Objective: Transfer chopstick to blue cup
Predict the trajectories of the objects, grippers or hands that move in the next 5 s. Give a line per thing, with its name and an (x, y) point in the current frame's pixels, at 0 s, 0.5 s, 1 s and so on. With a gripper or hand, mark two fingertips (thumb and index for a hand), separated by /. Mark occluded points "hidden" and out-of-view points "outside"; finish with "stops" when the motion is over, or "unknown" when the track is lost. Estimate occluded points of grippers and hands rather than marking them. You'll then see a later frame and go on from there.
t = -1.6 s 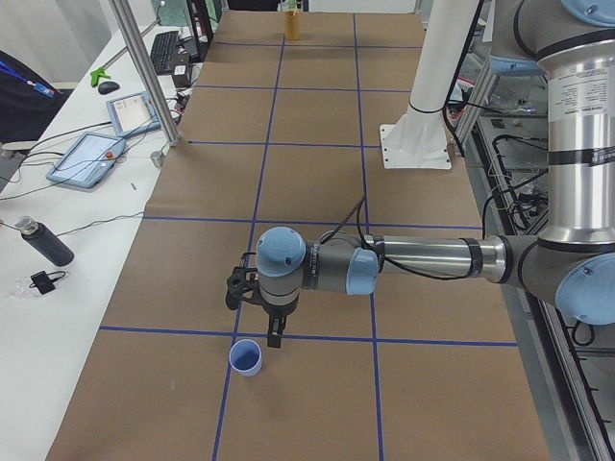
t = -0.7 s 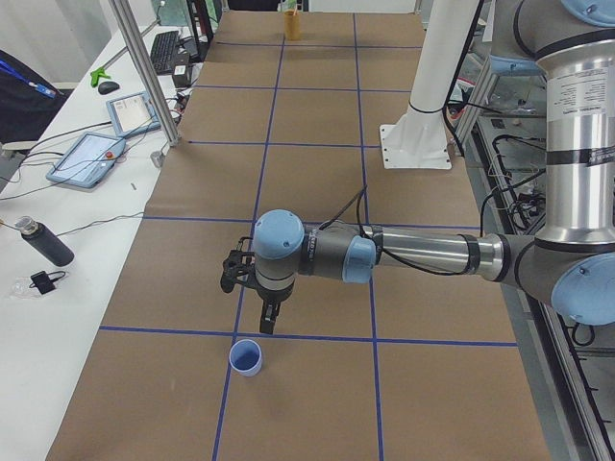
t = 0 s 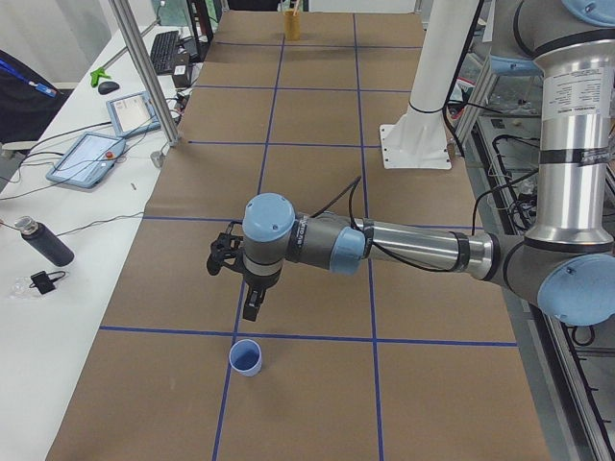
blue cup: (246, 358) (246, 358) (246, 358) (246, 358) (246, 358) (246, 358) (246, 356) (246, 338) (249, 280) (252, 223) (267, 181)
robot's left gripper: (250, 315)/(262, 282) (245, 313)/(258, 280) (240, 332)/(253, 298) (241, 352)/(253, 318) (243, 353)/(255, 322) (245, 352)/(253, 331) (247, 344)/(250, 338) (249, 330)/(249, 329) (241, 278)/(241, 277) (251, 202)/(251, 201) (277, 148)/(277, 147)
robot's right gripper: (288, 13)/(285, 4) (288, 16)/(284, 7) (284, 31)/(281, 22) (285, 43)/(282, 34) stops

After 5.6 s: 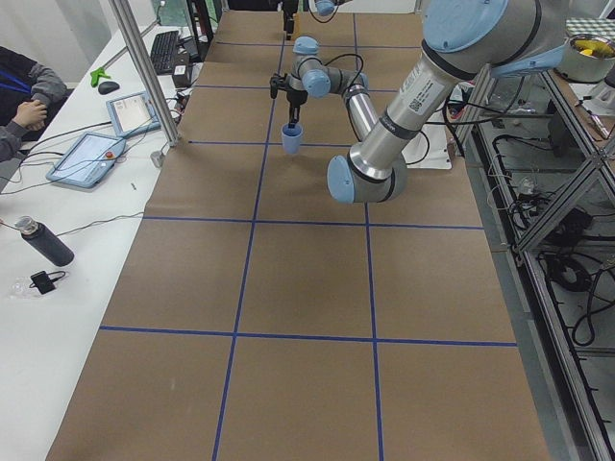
blue cup: (292, 138) (298, 135) (304, 132) stops
hand on the right: (31, 106)/(31, 129) (33, 106)/(33, 128) (35, 107)/(35, 127) (38, 108)/(37, 126) (42, 108)/(40, 124) (46, 108)/(43, 121) stops
robot's left gripper: (294, 129)/(294, 128) (303, 126)/(303, 126) (305, 123)/(305, 123) (306, 123)/(306, 122) (306, 124)/(306, 123) (304, 120)/(305, 108) (279, 121)/(283, 105) (233, 173)/(246, 155) (199, 249)/(219, 226) (214, 340)/(236, 308) (227, 362)/(249, 328)
robot's right gripper: (285, 45)/(283, 36) (285, 45)/(283, 36) (286, 45)/(283, 36) (286, 46)/(283, 37) (286, 46)/(283, 37) (285, 46)/(283, 37) (285, 46)/(282, 37) (283, 39)/(280, 30) (285, 20)/(281, 12) (291, 4)/outside (293, 8)/(282, 1)

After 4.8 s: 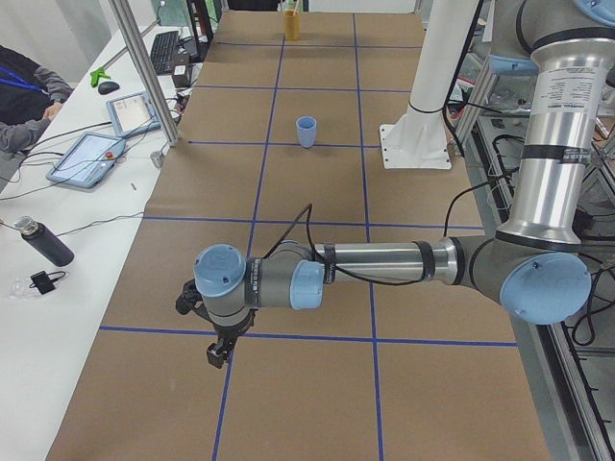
pink chopstick: (294, 15) (294, 15) (294, 15) (294, 15) (294, 15) (294, 13) (292, 8) (292, 3) (290, 1) (280, 25) (272, 49)
hand on the right: (47, 109)/(43, 121) (47, 109)/(43, 121) (47, 109)/(43, 121) (47, 109)/(43, 121) (47, 109)/(43, 121) (47, 109)/(43, 121) (47, 109)/(43, 121) (47, 109)/(43, 121) (47, 108)/(43, 121) (39, 105)/(41, 125) (32, 102)/(40, 128)
robot's left gripper: (226, 360)/(248, 326) (227, 362)/(250, 329) (229, 363)/(251, 330) (230, 364)/(252, 330) (230, 363)/(252, 330) (230, 363)/(252, 329) (230, 363)/(252, 330) (230, 363)/(252, 329) (231, 363)/(252, 330) (236, 356)/(250, 319) (240, 353)/(253, 317)
robot's right gripper: (292, 6)/outside (296, 9)/(285, 3) (295, 9)/(292, 7) (295, 9)/(293, 8) (294, 8)/(293, 8) (294, 6)/(292, 6) outside outside outside (279, 22)/(277, 22) (275, 52)/(273, 51)

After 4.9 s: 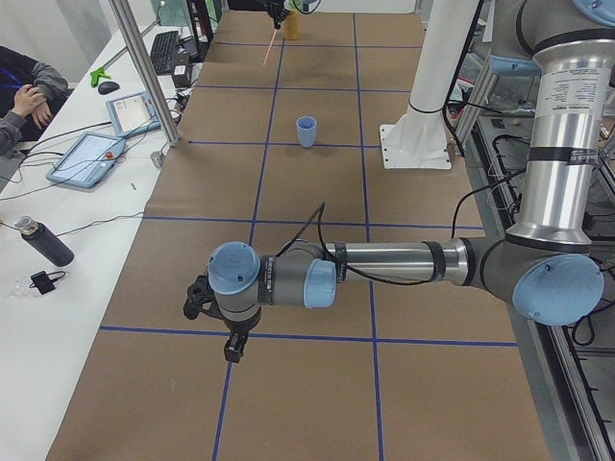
pink chopstick: (271, 45) (278, 70) (291, 86) (304, 95) (314, 101) (314, 106) (313, 111) (312, 116) stops
robot's left gripper: (240, 353)/(253, 317) (241, 354)/(253, 318) (244, 357)/(256, 320) (247, 360)/(258, 323) (247, 360)/(259, 323) (248, 361)/(259, 324) (248, 361)/(259, 324) (248, 363)/(259, 326) (247, 362)/(258, 325) (246, 360)/(257, 323) (245, 350)/(253, 313)
robot's right gripper: (274, 49)/(272, 49) (281, 62)/(280, 61) (297, 72)/(295, 71) (312, 80)/(310, 79) (320, 84)/(318, 84) (321, 89)/(319, 89) (322, 92)/(315, 90) (327, 89)/(307, 84) (302, 81)/(287, 71) (270, 61)/(262, 51) (269, 36)/(265, 26)

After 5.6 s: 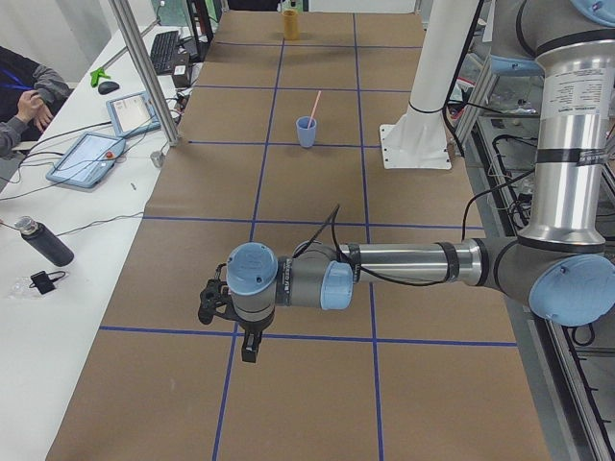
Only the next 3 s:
robot's left gripper: (254, 355)/(262, 317) (267, 347)/(274, 310) (268, 347)/(278, 310) (266, 357)/(276, 320) stops

